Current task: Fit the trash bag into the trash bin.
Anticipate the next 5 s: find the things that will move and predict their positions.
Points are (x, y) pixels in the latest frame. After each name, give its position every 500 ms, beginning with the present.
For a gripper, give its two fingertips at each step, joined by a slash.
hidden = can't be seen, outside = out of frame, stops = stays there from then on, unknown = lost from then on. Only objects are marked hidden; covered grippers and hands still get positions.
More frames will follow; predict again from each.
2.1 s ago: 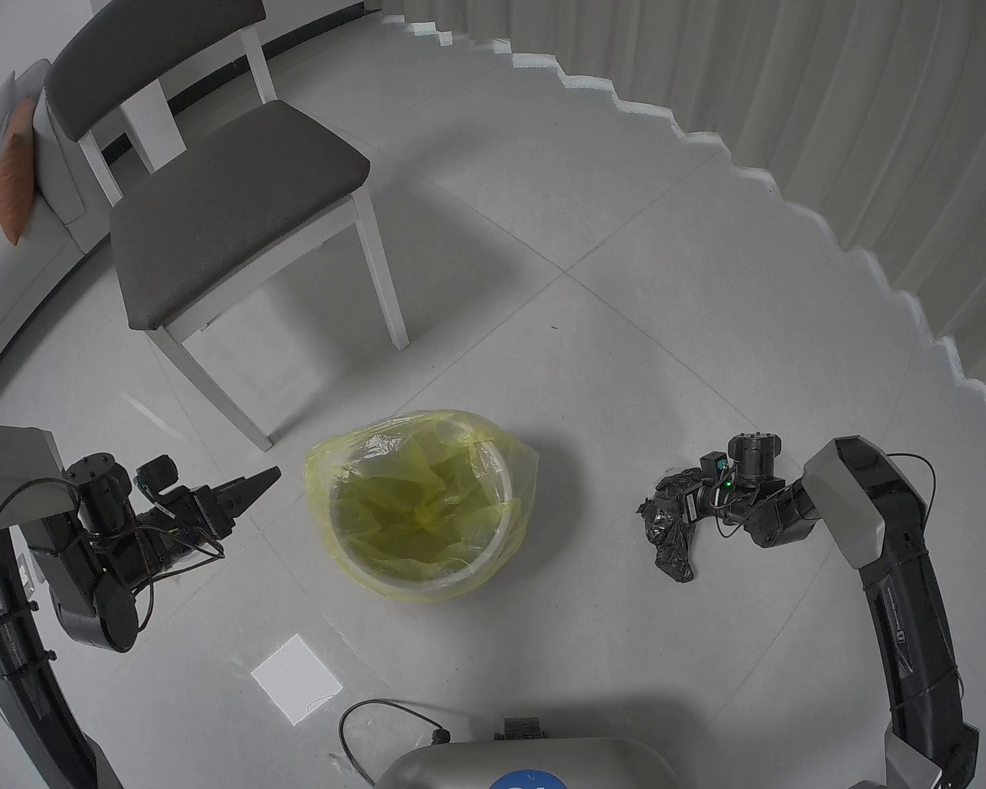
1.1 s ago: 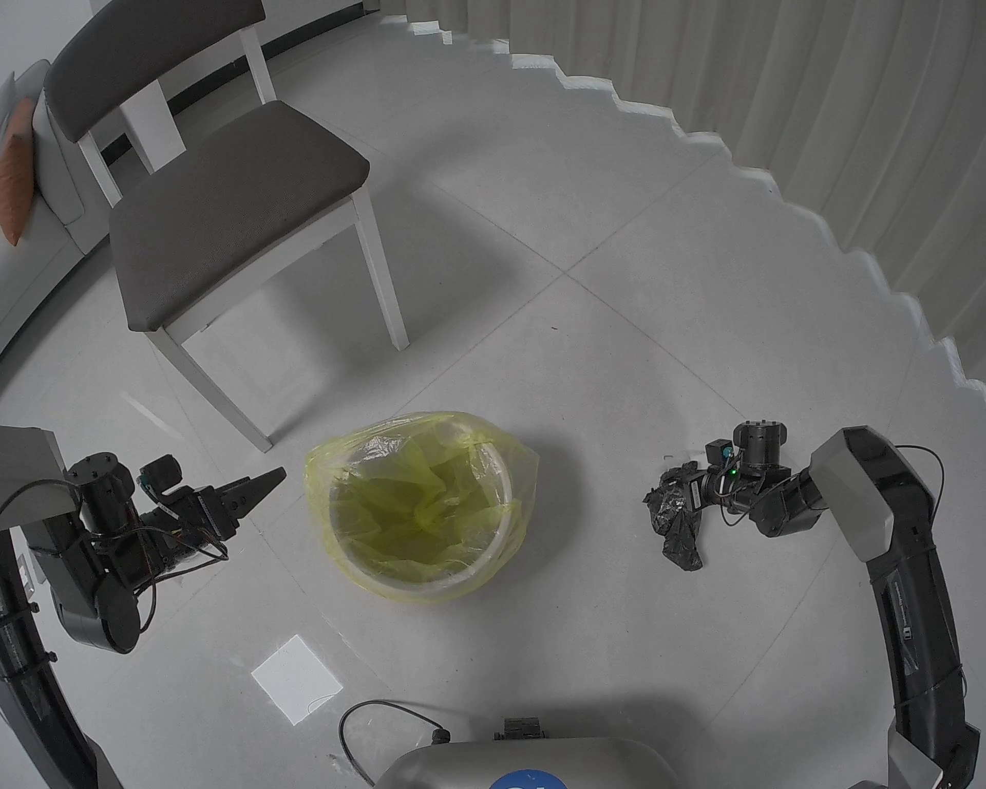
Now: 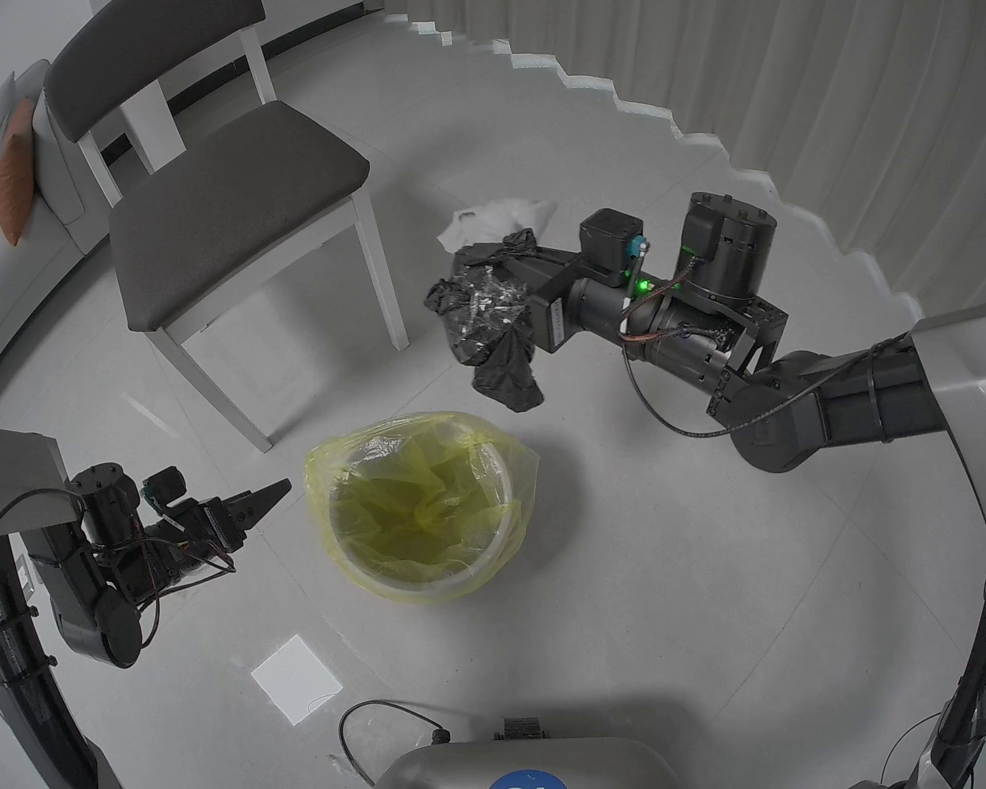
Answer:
crumpled black plastic bag: (485, 317) (390, 394) (377, 471) (393, 488) (408, 480) (427, 500) stops
crumpled white plastic bag: (493, 231) (393, 299) (370, 386) (386, 412) (401, 409) (408, 516) (411, 544) stops
robot's left gripper: (251, 499)/(288, 491) (252, 503)/(289, 495) (250, 500)/(288, 492) (248, 495)/(285, 488) (247, 495)/(284, 487) (247, 494)/(285, 487) (246, 495)/(284, 488) (241, 491)/(286, 495) (262, 532)/(315, 536) (278, 547)/(329, 550) (280, 541)/(329, 540)
robot's right gripper: (511, 245)/(515, 242) (412, 327)/(416, 323) (384, 418)/(387, 414) (411, 430)/(414, 426) (419, 422)/(422, 419) (398, 454)/(448, 395) (405, 448)/(456, 390) (432, 437)/(485, 385) (469, 421)/(531, 374) (475, 415)/(538, 367) (476, 418)/(539, 368)

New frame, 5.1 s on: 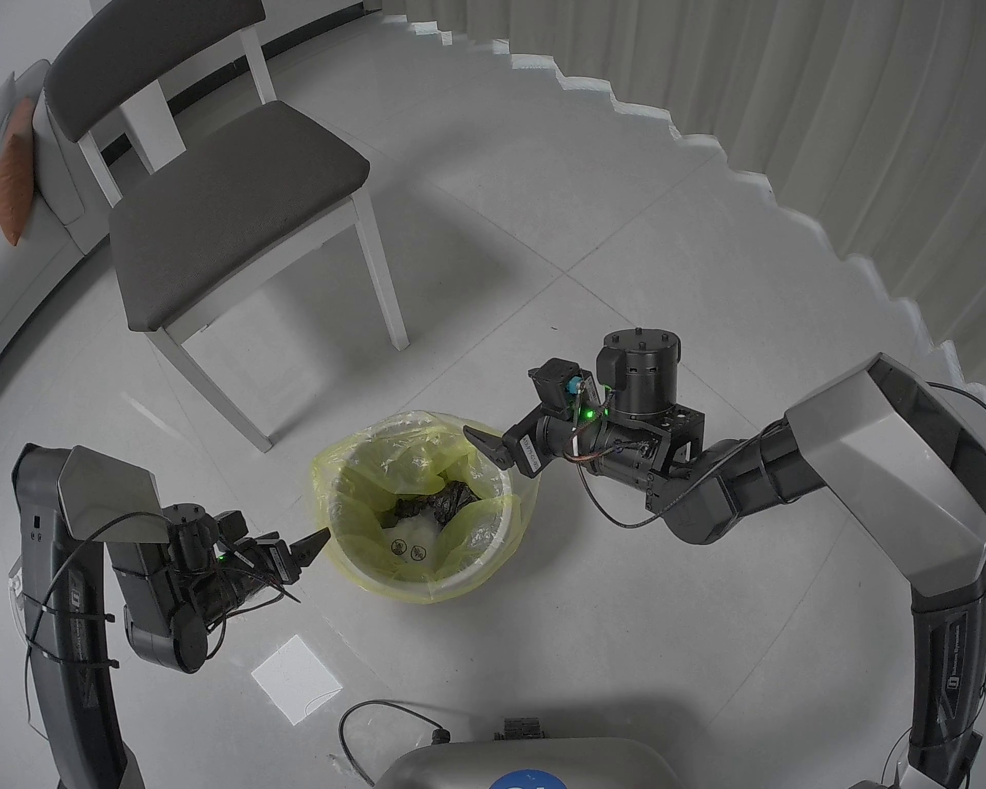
crumpled black plastic bag: (430, 505) (430, 505) (419, 509) (410, 529) (409, 529) (410, 529) (412, 529) stops
crumpled white plastic bag: (411, 544) (411, 544) (401, 547) (388, 558) stops
yellow trash bag: (424, 505) (424, 505) (405, 512) (405, 530) stops
white round trash bin: (421, 509) (421, 509) (399, 512) (394, 529) stops
robot's left gripper: (280, 539)/(329, 538) (284, 535)/(333, 534) (307, 531)/(326, 529) (312, 527)/(319, 527) (298, 525)/(332, 521) (277, 527)/(323, 519) (277, 525)/(313, 518) (291, 524)/(294, 523) (300, 537)/(302, 536) (306, 542)/(309, 542) (271, 549)/(313, 547)
robot's right gripper: (476, 418)/(539, 368) (478, 420)/(540, 370) (480, 418)/(542, 368) (484, 417)/(546, 367) (486, 414)/(548, 364) (485, 415)/(547, 364) (482, 415)/(544, 364) (482, 415)/(545, 364) (484, 415)/(546, 365) (486, 417)/(548, 366) (493, 408)/(556, 358)

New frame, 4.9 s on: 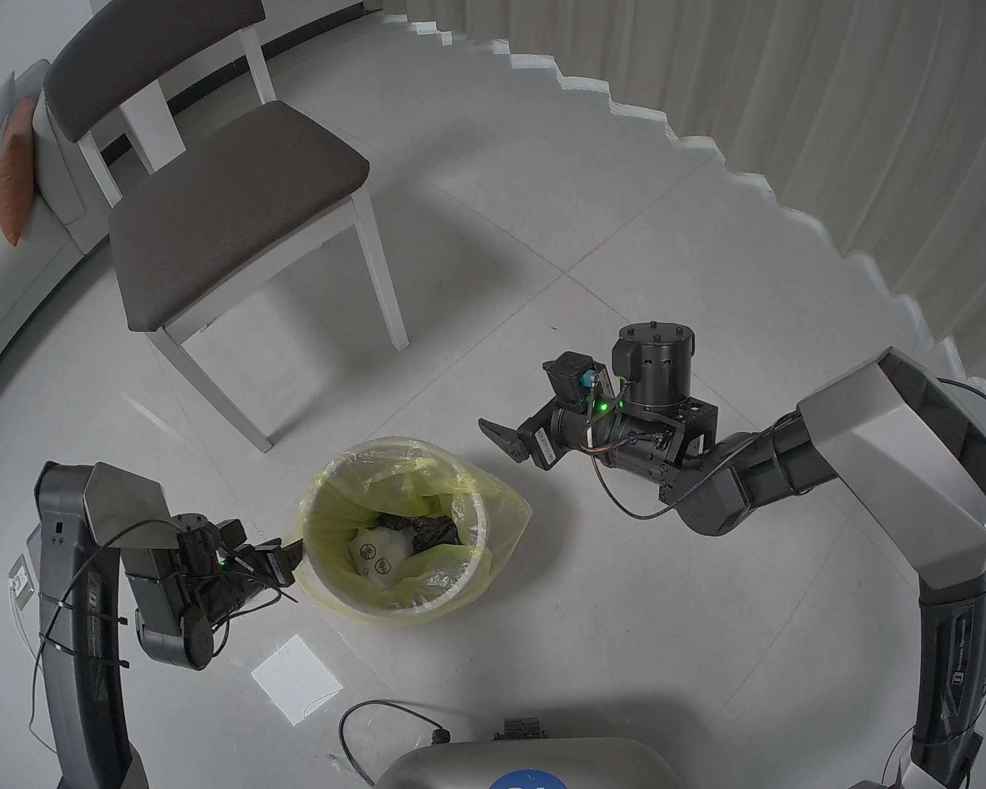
robot's left gripper: (284, 545)/(313, 543) (238, 564)/(280, 558) (245, 547)/(290, 542) (268, 543)/(315, 540) (240, 552)/(277, 539) (232, 550)/(271, 542) (256, 541)/(299, 540) (249, 535)/(292, 530) (174, 499)/(209, 489) (113, 440)/(142, 435) (92, 482)/(104, 493)
robot's right gripper: (491, 411)/(553, 361) (522, 402)/(585, 354) (535, 391)/(598, 344) (535, 395)/(597, 348) (538, 397)/(600, 350) (546, 389)/(609, 343) (548, 386)/(612, 339) (550, 386)/(613, 340) (640, 322)/(711, 288) (846, 372)/(904, 340) (962, 485)/outside

